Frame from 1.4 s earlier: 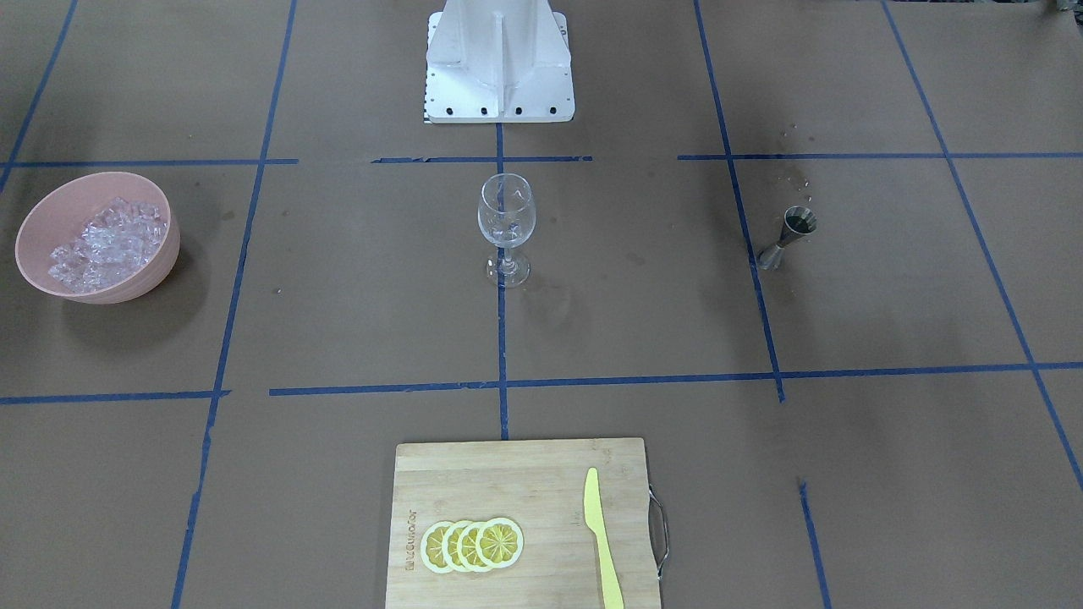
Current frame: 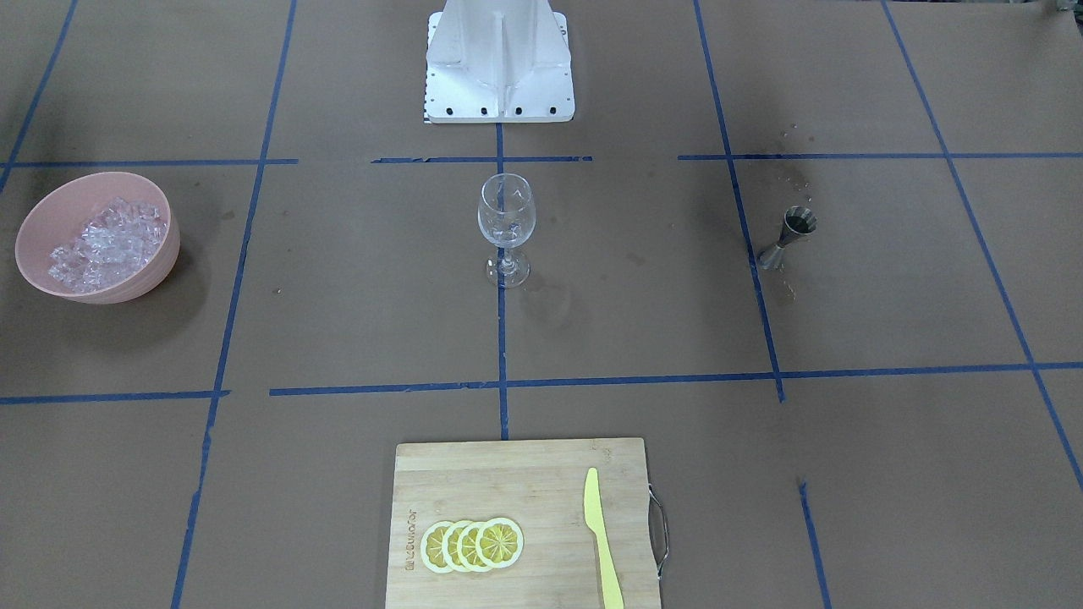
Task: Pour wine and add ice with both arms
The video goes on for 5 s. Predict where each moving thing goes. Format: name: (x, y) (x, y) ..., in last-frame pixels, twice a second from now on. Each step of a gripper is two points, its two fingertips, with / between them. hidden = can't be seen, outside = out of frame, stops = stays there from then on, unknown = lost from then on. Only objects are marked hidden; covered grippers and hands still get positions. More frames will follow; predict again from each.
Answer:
robot's left gripper: outside outside outside (1036, 244)/(955, 214) (927, 228)/(855, 207) (857, 227)/(796, 218) (830, 235)/(773, 229) (825, 245)/(771, 241) (800, 253)/(766, 251) stops

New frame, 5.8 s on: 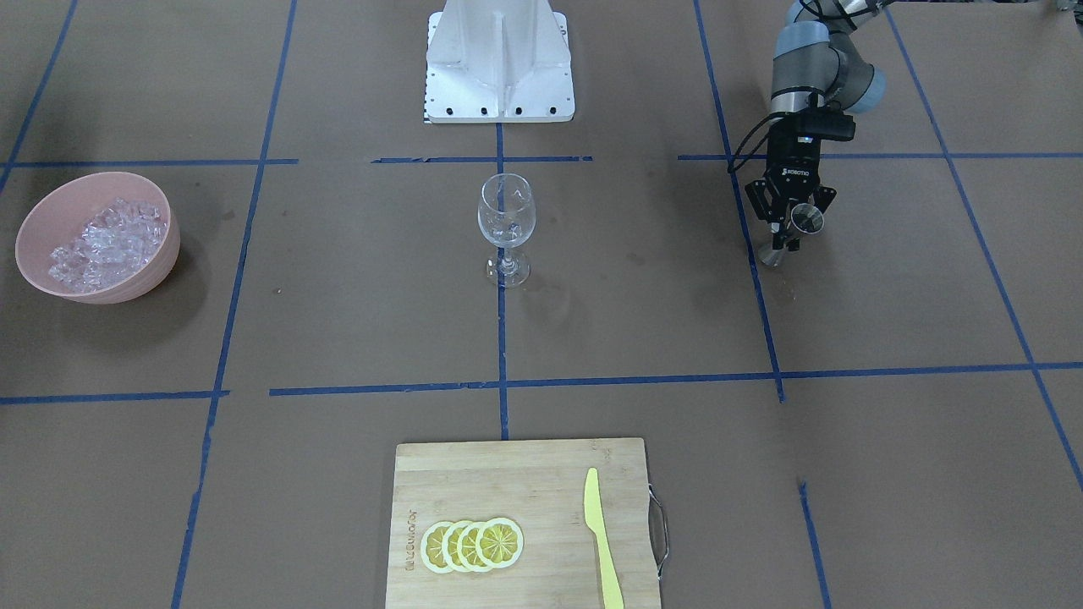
steel jigger: (790, 235) (767, 216) (743, 197) (708, 183) (638, 184) (589, 186) (580, 191) (571, 196) (566, 194) (561, 192) (557, 188)
robot's left gripper: (792, 251)/(780, 250) (791, 234)/(776, 231) (746, 208)/(732, 202) (710, 202)/(696, 196) (630, 202)/(615, 198) (595, 207)/(583, 206) (581, 209)/(571, 209) (577, 212)/(569, 214) (567, 211)/(562, 214) (564, 207)/(562, 212) (559, 202)/(560, 208)

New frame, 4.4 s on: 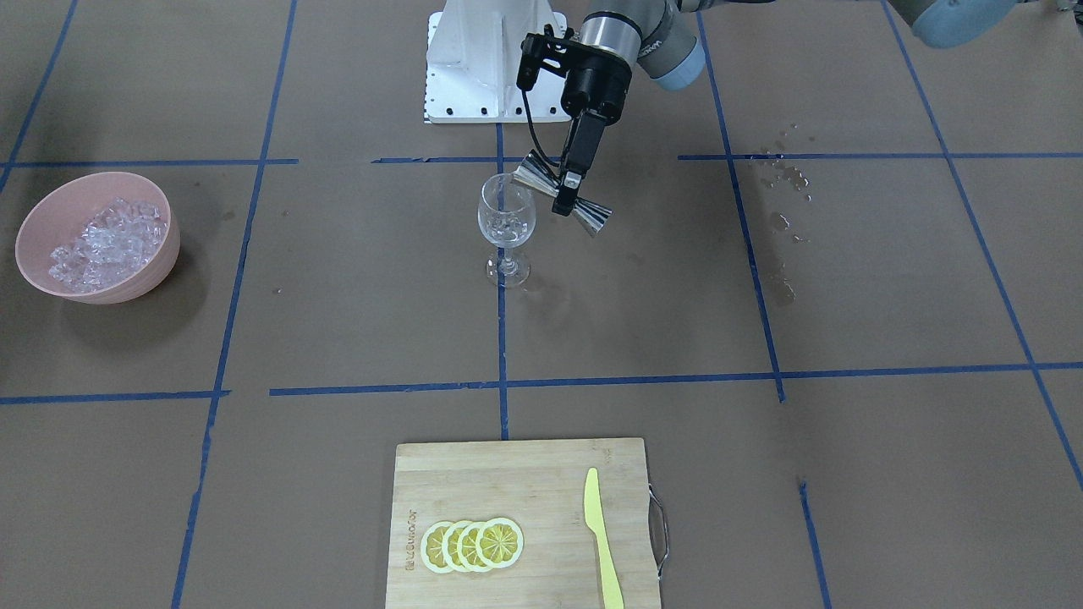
steel jigger: (562, 193) (558, 189) (554, 185) (578, 182) (608, 179) (640, 176) (697, 178) (750, 183) (784, 205) (786, 215) (789, 224)
robot's left gripper: (565, 209)/(562, 213) (561, 203)/(561, 209) (555, 198)/(557, 205) (554, 188)/(555, 196) (577, 183)/(572, 190) (646, 190)/(637, 193) (707, 190)/(694, 188) (753, 204)/(739, 200) (786, 228)/(772, 224) (804, 242)/(790, 239) (791, 247)/(778, 243)

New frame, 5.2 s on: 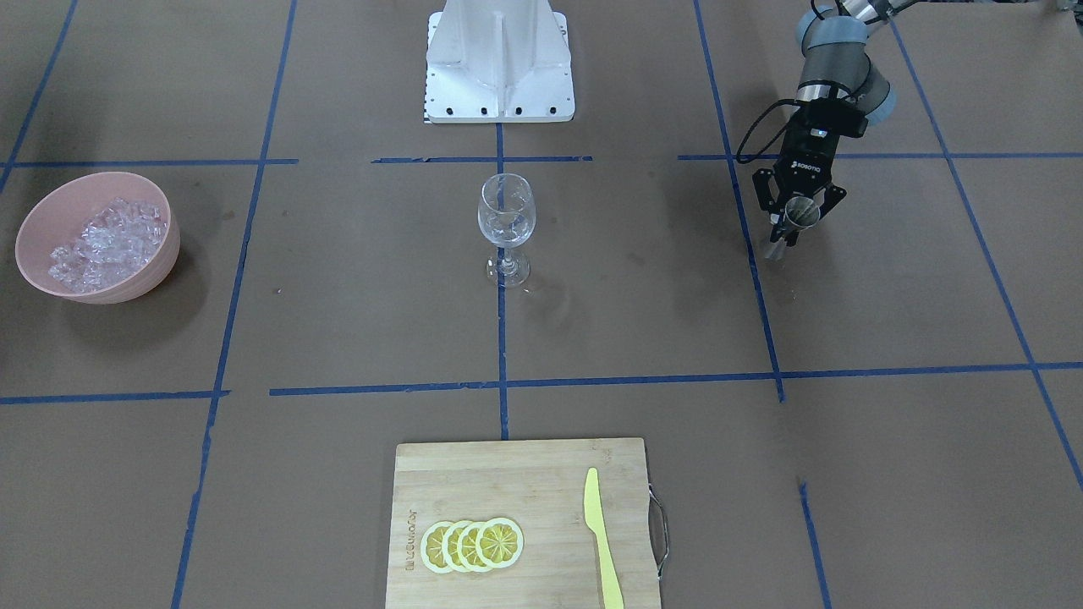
robot's left gripper: (788, 246)/(775, 243) (785, 250)/(772, 246) (780, 252)/(767, 249) (780, 253)/(765, 249) (796, 249)/(749, 237) (809, 241)/(752, 226) (834, 232)/(774, 219) (860, 248)/(797, 230) (978, 295)/(904, 274) outside outside

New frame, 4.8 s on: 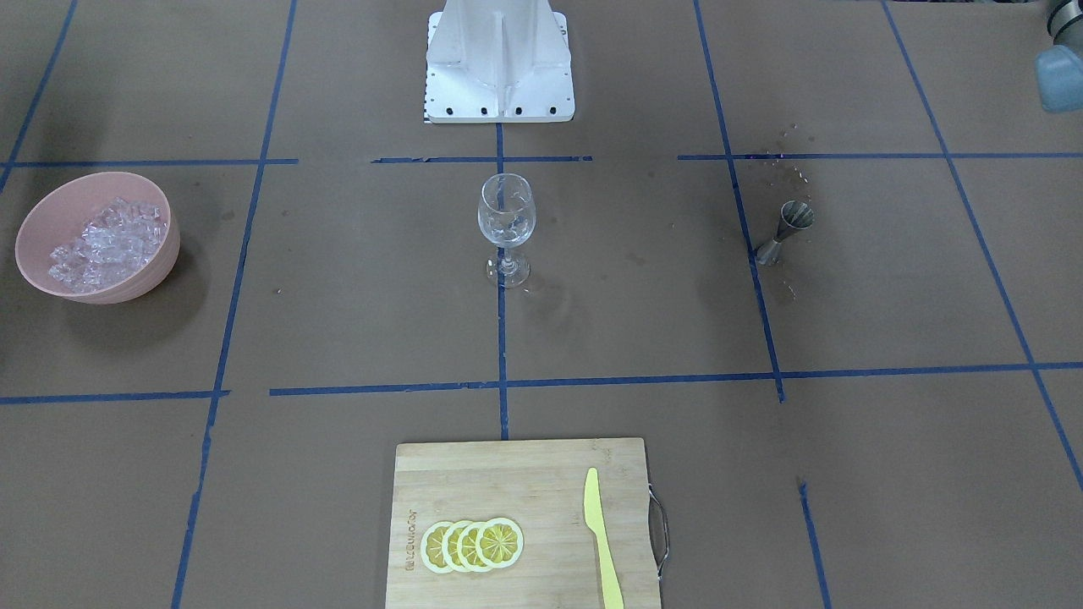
robot's right gripper: outside outside outside outside outside (94, 237)/(37, 239) (115, 237)/(59, 235) (125, 233)/(75, 231) (127, 237)/(81, 236) (121, 242)/(94, 241) (137, 233)/(119, 234)

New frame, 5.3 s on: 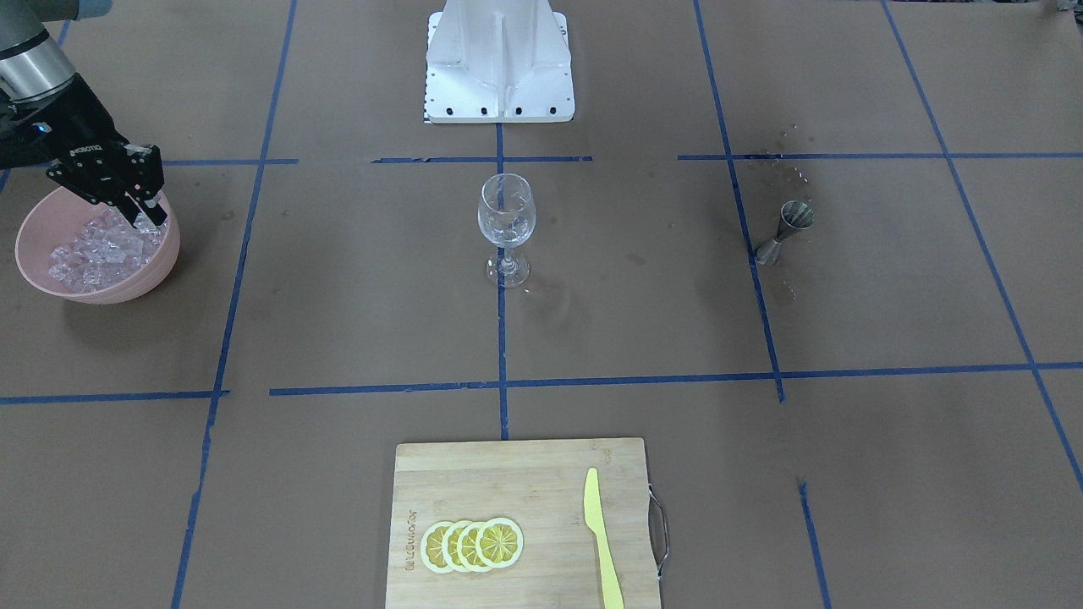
clear ice cube: (146, 223) (255, 216) (346, 207) (405, 195) (464, 182) (503, 184) (505, 211) (506, 227) stops
robot's right gripper: (165, 225)/(148, 227) (263, 227)/(244, 229) (396, 185)/(375, 188) (486, 168)/(466, 171) (518, 169)/(498, 171) (524, 172)/(495, 175) (544, 159)/(475, 166) (515, 173)/(445, 180) (360, 226)/(282, 238) (101, 264)/(10, 287) outside

